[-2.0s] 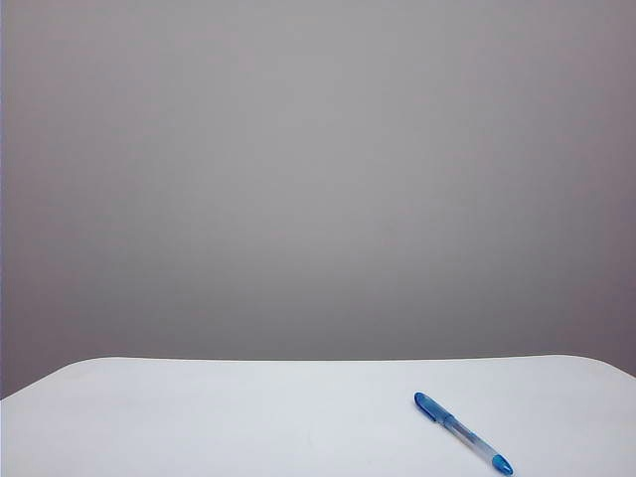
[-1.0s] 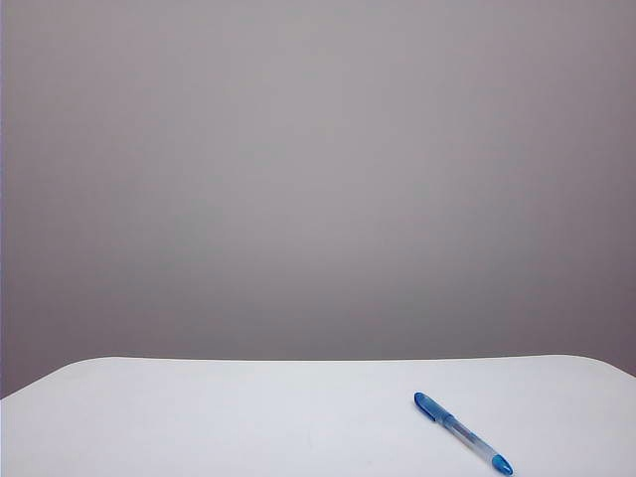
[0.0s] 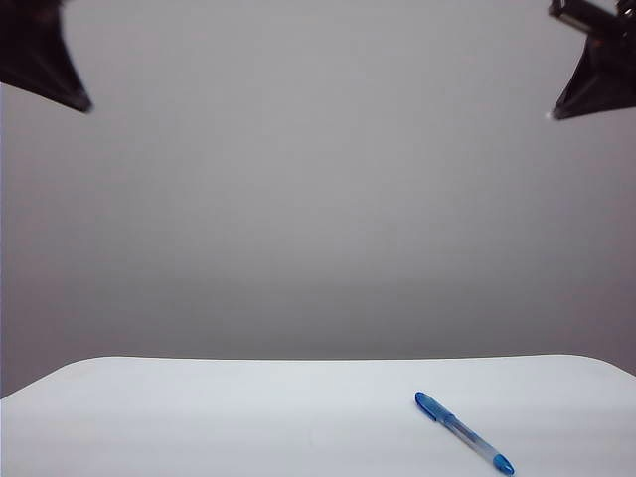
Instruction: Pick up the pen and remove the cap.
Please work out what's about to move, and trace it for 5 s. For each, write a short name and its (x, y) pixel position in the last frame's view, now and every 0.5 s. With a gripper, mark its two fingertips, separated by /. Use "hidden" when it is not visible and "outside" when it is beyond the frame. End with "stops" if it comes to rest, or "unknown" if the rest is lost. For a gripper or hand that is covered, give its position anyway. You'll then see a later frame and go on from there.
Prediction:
blue pen: (464, 434) (464, 434) (464, 434) (464, 434) (466, 432) (450, 392) (364, 149) hidden hidden hidden hidden
clear pen cap with blue clip: (433, 408) (433, 408) (433, 408) (433, 408) (428, 408) (410, 370) (338, 132) hidden hidden hidden hidden
robot's left gripper: (88, 111)/(91, 109) (173, 168)/(176, 167) (171, 182)/(179, 181) (172, 183)/(179, 181) (174, 183)/(181, 182) (181, 175)/(188, 174) (244, 100)/(264, 72) outside outside outside outside
robot's right gripper: (557, 109)/(557, 109) (489, 225)/(499, 227) (466, 402)/(492, 401) (462, 438)/(500, 435) (450, 450)/(480, 443) (447, 434)/(450, 433) (355, 136)/(357, 138) outside outside outside outside

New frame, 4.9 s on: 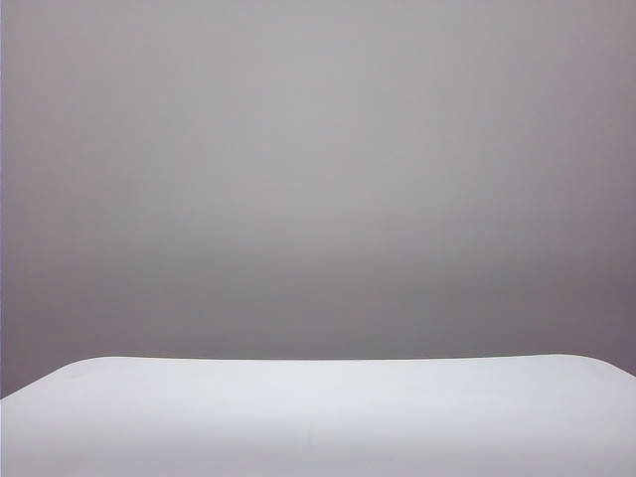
blue pen: hidden hidden hidden hidden hidden (288, 0) (291, 28) (371, 149) (443, 304) (511, 388) (548, 418)
clear pen cap with blue clip: hidden hidden hidden hidden hidden hidden hidden (171, 104) (169, 263) (140, 367) (126, 403)
robot's left gripper: outside outside outside outside outside outside outside (191, 89)/(196, 85) (174, 311)/(182, 310) (131, 404)/(139, 404) (121, 442)/(129, 443)
robot's right gripper: outside outside outside outside outside outside (262, 42)/(265, 46) (361, 177)/(364, 178) (436, 340)/(439, 340) (516, 435)/(519, 434) (553, 462)/(561, 460)

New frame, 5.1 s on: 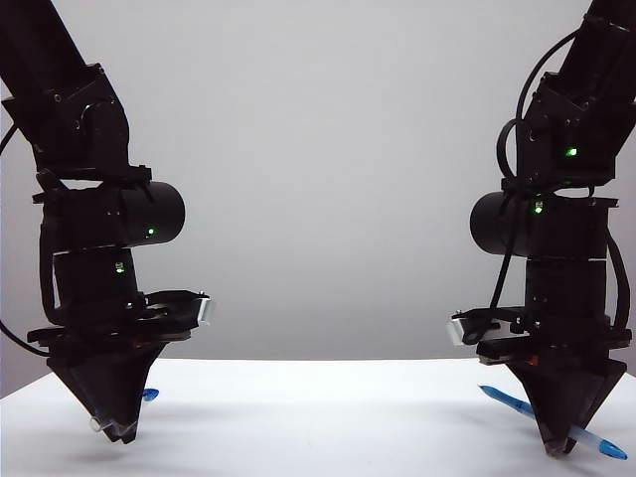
blue pen: (554, 422) (541, 445) stops
clear pen cap with blue clip: (124, 408) (116, 413) (118, 431) stops
robot's left gripper: (122, 442)/(129, 443) (114, 439)/(150, 443) (111, 411)/(180, 409) (62, 341)/(119, 349) (38, 128)/(100, 126) outside/(9, 39) outside outside outside outside outside
robot's right gripper: (554, 465)/(561, 463) (542, 470)/(567, 462) (516, 424)/(553, 416) (509, 319)/(546, 320) (494, 118)/(511, 123) outside outside outside outside outside outside

